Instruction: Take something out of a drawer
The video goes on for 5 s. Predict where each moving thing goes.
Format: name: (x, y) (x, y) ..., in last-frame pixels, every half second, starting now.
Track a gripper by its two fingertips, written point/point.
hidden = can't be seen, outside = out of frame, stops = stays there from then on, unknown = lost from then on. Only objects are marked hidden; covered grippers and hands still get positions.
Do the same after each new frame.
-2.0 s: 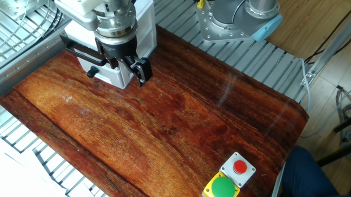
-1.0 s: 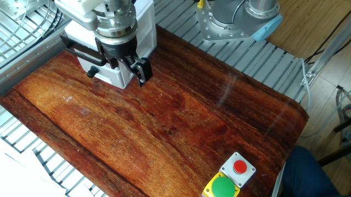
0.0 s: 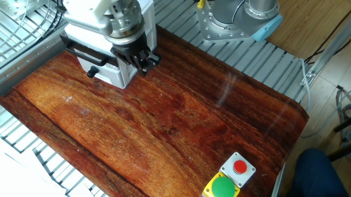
gripper: (144, 71)/(143, 70) (138, 62)/(137, 62) (131, 57)/(131, 57) (131, 58)/(130, 57) (131, 59)/(130, 59) (132, 59)/(131, 59) (124, 58)/(124, 57) (93, 44)/(93, 44) (80, 41)/(79, 41) (79, 44)/(79, 44) (76, 48)/(76, 48)

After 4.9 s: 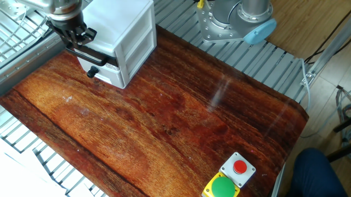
white drawer with black handle: (108, 35) (108, 35) (108, 35) (108, 35) (108, 35) (108, 35) (107, 35) (106, 37) (104, 39) (102, 42) (100, 44)
gripper: (79, 46)/(78, 45) (73, 54)/(71, 54) (74, 62)/(69, 63) (79, 58)/(74, 60) (86, 57)/(80, 61) (89, 54)/(80, 60) (89, 54)/(81, 61) (89, 58)/(81, 64) (87, 59)/(79, 66) (84, 62)/(76, 69) (82, 65)/(74, 72)

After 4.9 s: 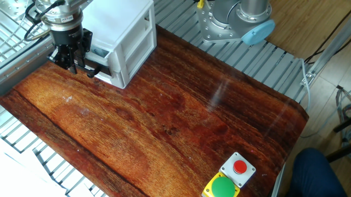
white drawer with black handle: (100, 44) (98, 47) (97, 47) (98, 47) (99, 47) (100, 46) (100, 45) (100, 45) (98, 48) (96, 49) (96, 50)
gray and white block: (98, 46) (96, 49) (95, 49) (95, 50) (96, 49) (97, 48) (98, 47) (97, 47) (95, 49) (94, 51) (93, 52)
gripper: (82, 65)/(74, 72) (80, 68)/(72, 75) (80, 71)/(71, 78) (83, 70)/(71, 80) (85, 71)/(74, 81) (87, 69)/(78, 79) (87, 68)/(78, 78) (86, 70)/(77, 80) (84, 72)/(74, 83) (83, 74)/(72, 84) (82, 75)/(72, 85)

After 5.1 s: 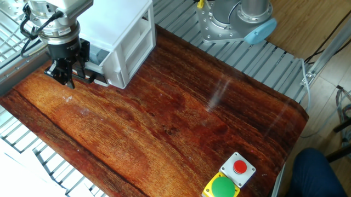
gripper: (82, 75)/(72, 85) (81, 80)/(70, 91) (80, 81)/(69, 92) (76, 78)/(66, 88) (76, 76)/(66, 86) (78, 74)/(69, 85) (80, 73)/(71, 84) (89, 70)/(80, 82) stops

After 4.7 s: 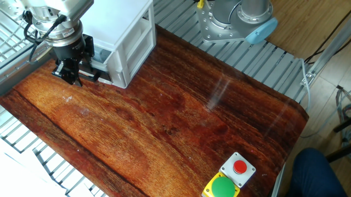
white drawer with black handle: (99, 48) (100, 48) (100, 47) (100, 47) (99, 48) (98, 50) (95, 53) (94, 56) stops
gray and white block: (97, 50) (97, 49) (98, 49) (98, 49) (97, 50) (96, 51) (93, 54) (92, 56) stops
gripper: (89, 70)/(79, 83) (92, 70)/(82, 84) (92, 69)/(82, 82) (92, 69)/(82, 83) (91, 72)/(81, 85) (89, 77)/(79, 90) (86, 80)/(77, 93) (81, 85)/(71, 99) (79, 87)/(69, 102) (79, 82)/(69, 96) (80, 81)/(72, 95)

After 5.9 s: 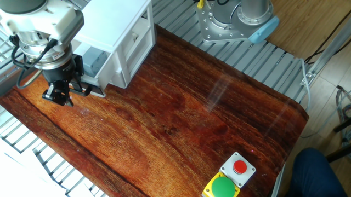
gripper: (79, 89)/(70, 103) (78, 93)/(69, 106) (78, 91)/(68, 104) (74, 84)/(65, 98) (72, 72)/(58, 80) (82, 66)/(64, 67) (87, 59)/(62, 55) (90, 66)/(68, 59) (92, 68)/(68, 61) (91, 71)/(66, 62) (91, 72)/(64, 63)

